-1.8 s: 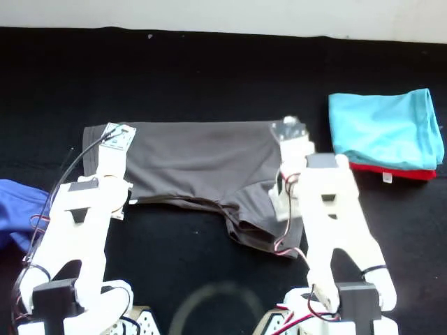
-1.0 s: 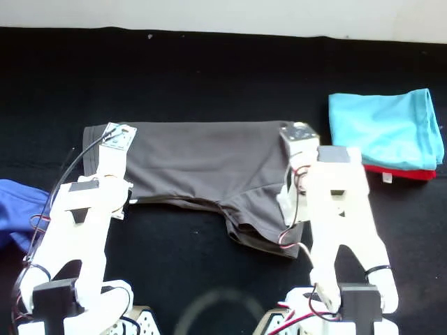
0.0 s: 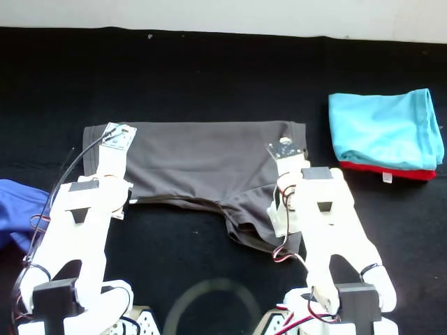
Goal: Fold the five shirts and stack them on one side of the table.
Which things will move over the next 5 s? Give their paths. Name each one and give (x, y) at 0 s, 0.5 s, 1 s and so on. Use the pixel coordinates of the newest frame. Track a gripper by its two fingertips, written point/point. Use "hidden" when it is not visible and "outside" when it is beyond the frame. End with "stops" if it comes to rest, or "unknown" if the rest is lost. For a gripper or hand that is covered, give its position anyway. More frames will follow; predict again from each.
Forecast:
right gripper: (281, 219)/(288, 218) (293, 212)/(300, 211) (297, 211)/(304, 209) (296, 217)/(303, 215) (302, 215)/(309, 213) (275, 212)/(282, 210) (250, 217)/(257, 214) (243, 225)/(250, 221) (237, 248)/(253, 239) (241, 251)/(260, 240) (250, 244)/(261, 237)

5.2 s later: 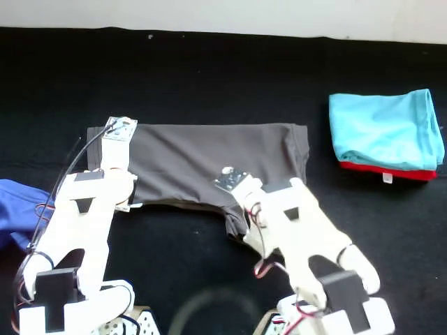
gray t-shirt: (209, 177) (205, 172) (196, 165) (193, 163) (193, 163) (193, 163) (193, 163) (193, 163) (175, 160) (173, 158) (194, 157)
left gripper: (119, 194)/(126, 195) (119, 194)/(126, 195) (119, 194)/(126, 195) (119, 194)/(126, 195) (118, 194)/(126, 195) (106, 191)/(119, 190) (81, 182)/(105, 176) (92, 179)/(107, 176) (71, 165)/(77, 163) (88, 148)/(94, 146) (159, 139)/(163, 140)
right gripper: (254, 240)/(260, 237) (251, 204)/(258, 200) (248, 161)/(254, 158) (259, 127)/(265, 124) (261, 123)/(280, 119) (275, 161)/(294, 156) (304, 221)/(322, 219) (321, 249)/(338, 249) (326, 260)/(342, 262) stops

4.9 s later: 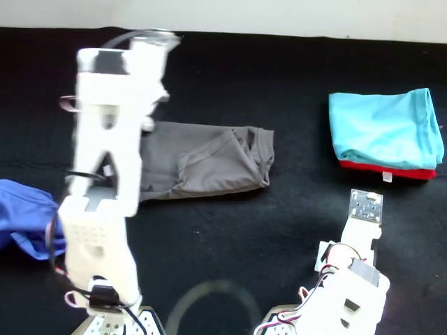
gray t-shirt: (189, 158) (216, 156) (218, 157) (218, 157) (218, 157) (219, 157) (221, 158) stops
left gripper: (138, 135)/(142, 136) (243, 155)/(247, 157) (251, 153)/(261, 158) (224, 144)/(239, 150) (201, 143)/(215, 146) (209, 149)/(220, 152) (217, 155)/(224, 158) (260, 177)/(266, 181) (240, 151)/(254, 157) (221, 149)/(232, 153) (243, 121)/(249, 122)

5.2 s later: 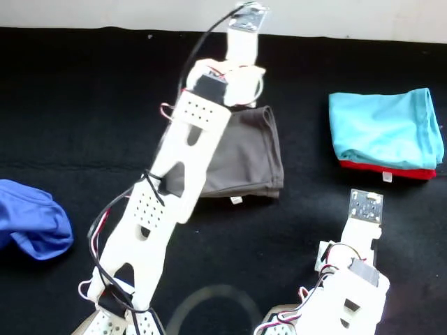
left gripper: (240, 112)/(246, 112) (256, 135)/(263, 137) (217, 127)/(224, 128) (180, 124)/(186, 124) (173, 134)/(180, 135) (169, 129)/(175, 130) (164, 125)/(171, 125) (165, 125)/(172, 126) (169, 130)/(176, 130) (173, 134)/(179, 135) (180, 127)/(187, 128)

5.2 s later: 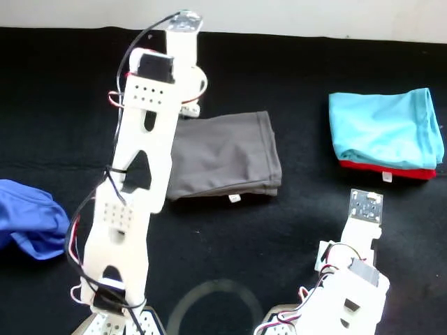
gray t-shirt: (223, 155) (222, 155) (220, 156) (220, 156) (220, 156) (220, 156) (220, 156) (221, 156) (232, 152) (293, 129) (360, 122)
left gripper: (184, 124)/(191, 124) (176, 140)/(183, 141) (169, 157)/(176, 158) (124, 188)/(131, 189) (112, 207)/(118, 208) stops
right gripper: (328, 261)/(344, 265) (328, 261)/(344, 265) (328, 261)/(344, 265) (324, 248)/(340, 250) (307, 201)/(330, 201) (270, 168)/(299, 168) (244, 153)/(277, 153) (244, 156)/(272, 156) (262, 150)/(270, 149) (309, 126)/(316, 125) (367, 126)/(374, 126)

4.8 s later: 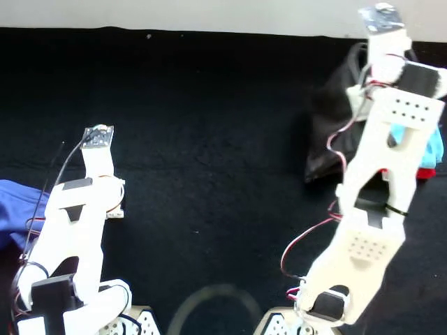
gray t-shirt: (360, 115) (358, 133) (377, 114) (384, 106) (390, 108) (388, 112) (385, 112) (387, 116) (393, 122) stops
right gripper: (360, 119)/(367, 119) (378, 137)/(385, 136) (395, 118)/(402, 118) (407, 114)/(414, 113) (417, 121)/(424, 120) (413, 119)/(420, 119) (410, 118)/(417, 117) (411, 122)/(418, 121) (420, 120)/(430, 120) (408, 105)/(423, 107) (401, 113)/(415, 115)

